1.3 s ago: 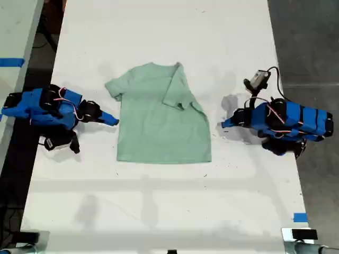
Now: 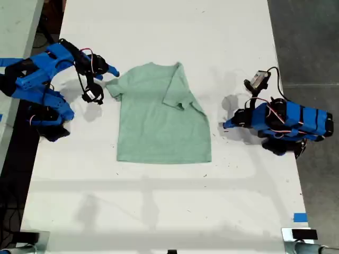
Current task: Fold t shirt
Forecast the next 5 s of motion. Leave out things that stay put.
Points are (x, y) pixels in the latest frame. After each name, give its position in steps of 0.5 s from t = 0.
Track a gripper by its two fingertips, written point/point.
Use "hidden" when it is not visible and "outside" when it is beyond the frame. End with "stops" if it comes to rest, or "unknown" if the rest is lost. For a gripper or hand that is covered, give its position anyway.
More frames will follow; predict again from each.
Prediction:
robot's left gripper: (105, 76)/(116, 74) (106, 80)/(115, 80) (108, 83)/(115, 83) (106, 80)/(108, 80) (107, 83)/(114, 82) (116, 76)/(116, 76) (151, 102)/(155, 103) (119, 63)/(120, 63) (114, 106)/(114, 106) stops

